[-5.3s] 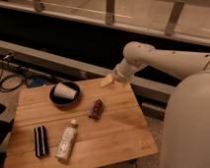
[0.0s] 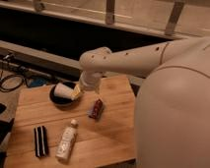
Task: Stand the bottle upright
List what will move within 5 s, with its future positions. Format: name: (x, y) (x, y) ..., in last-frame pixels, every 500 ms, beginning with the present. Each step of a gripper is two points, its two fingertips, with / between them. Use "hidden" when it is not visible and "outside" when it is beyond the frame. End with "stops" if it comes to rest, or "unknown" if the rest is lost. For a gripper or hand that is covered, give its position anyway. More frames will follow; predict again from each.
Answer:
white plastic bottle: (67, 142) (67, 142) (67, 142) (67, 142) (67, 142) (67, 142) (67, 142) (67, 142) (67, 142) (70, 143) (75, 143)
robot's right gripper: (74, 99)/(95, 93) (68, 107)/(90, 99) (66, 109)/(89, 101) (65, 116)/(87, 110) (58, 125)/(81, 118) (55, 126)/(77, 119) (52, 128)/(75, 121) (55, 127)/(77, 121) (59, 128)/(82, 123) (65, 128)/(80, 126) (71, 128)/(75, 128)

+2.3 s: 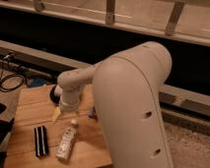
white plastic bottle: (67, 142) (67, 142) (67, 142) (67, 142) (67, 142) (76, 143) (73, 143) (72, 139) (71, 135) (70, 132) (68, 128)
robot's right gripper: (55, 124)/(77, 117) (52, 128)/(75, 120) (52, 128)/(75, 121) (58, 127)/(80, 122) (61, 128)/(82, 124) (69, 129)/(77, 128) (70, 127)/(71, 127) (63, 125)/(65, 124) (62, 121)/(63, 121) (63, 112)/(64, 111) (64, 106)/(66, 105)

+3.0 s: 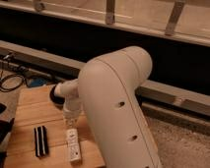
white plastic bottle: (73, 143) (72, 139) (71, 135) (70, 132) (68, 128) (67, 124) (66, 120) (66, 115) (69, 108) (72, 102) (71, 97)
robot's right gripper: (70, 127)/(71, 127) (63, 125)/(65, 124) (62, 121)/(63, 121) (63, 112)/(64, 111) (64, 106)/(66, 105) (61, 103)/(62, 103) (57, 102)/(58, 101) (55, 101)/(56, 101) (60, 96)/(61, 95) (63, 87)/(65, 87) (62, 83)/(63, 82)

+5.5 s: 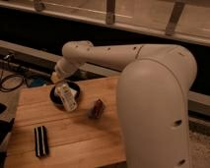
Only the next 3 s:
white plastic bottle: (66, 95) (68, 93) (70, 91) (72, 90) (73, 88) (75, 86) (77, 84)
robot's right gripper: (55, 81)/(56, 81) (59, 82)/(60, 82) (65, 83)/(66, 83) (72, 79)/(73, 78) (78, 78)/(79, 77) (76, 70)/(77, 70) (72, 69)/(73, 69)

